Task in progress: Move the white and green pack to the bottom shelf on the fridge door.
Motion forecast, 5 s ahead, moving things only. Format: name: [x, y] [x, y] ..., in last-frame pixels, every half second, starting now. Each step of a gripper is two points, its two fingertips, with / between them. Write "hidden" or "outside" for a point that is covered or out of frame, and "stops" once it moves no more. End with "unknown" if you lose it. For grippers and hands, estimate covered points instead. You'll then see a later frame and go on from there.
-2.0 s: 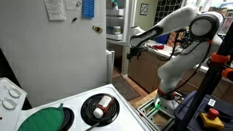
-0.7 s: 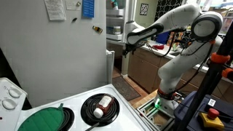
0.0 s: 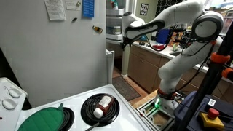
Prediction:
gripper: [130, 47]/[124, 51] [129, 38]/[123, 42] [128, 29]/[121, 34] [126, 25]/[119, 29] [123, 14]/[114, 17] [123, 13]/[114, 15] [124, 6]/[115, 6] [124, 4]/[115, 3] [123, 4]/[114, 3] stops

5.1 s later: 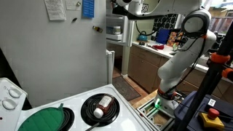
gripper: [122, 3]/[113, 1] [120, 3]/[111, 1] [120, 3]/[111, 1] [121, 1]/outside [120, 3]/[111, 1] [120, 2]/[112, 0] [120, 4]/[111, 2] [119, 4]/[111, 3] [118, 4]/[114, 3] [116, 2]/[115, 2] outside

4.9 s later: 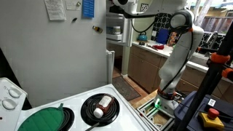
white and green pack: [115, 4] [115, 2] [115, 0] hidden hidden hidden [117, 7] [119, 13] [120, 18] [120, 19] [119, 21]
gripper: outside outside outside outside outside outside outside [119, 6]/[118, 6] [119, 11]/[119, 11] [119, 12]/[119, 12] [117, 16]/[117, 16]

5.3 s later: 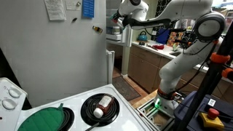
gripper: [116, 18]/[116, 18] [115, 17]/[115, 17] [114, 17]/[114, 17] [112, 16]/[112, 17] [112, 17]/[112, 17] [111, 18]/[111, 18] [111, 20]/[111, 20] [112, 21]/[112, 21] [113, 22]/[113, 22] [114, 23]/[114, 23] [115, 22]/[113, 25]

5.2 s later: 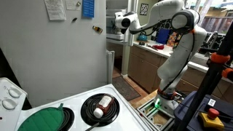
white and green pack: [117, 24] [117, 24] [118, 24] [119, 24] stops
gripper: [115, 21]/[113, 25] [116, 19]/[112, 26] [117, 19]/[113, 26] [120, 16]/[115, 23] [122, 17]/[116, 23] [127, 15]/[121, 21] [135, 15]/[128, 21] [137, 17]/[130, 22] [139, 19]/[133, 23] [141, 19]/[134, 23] unknown

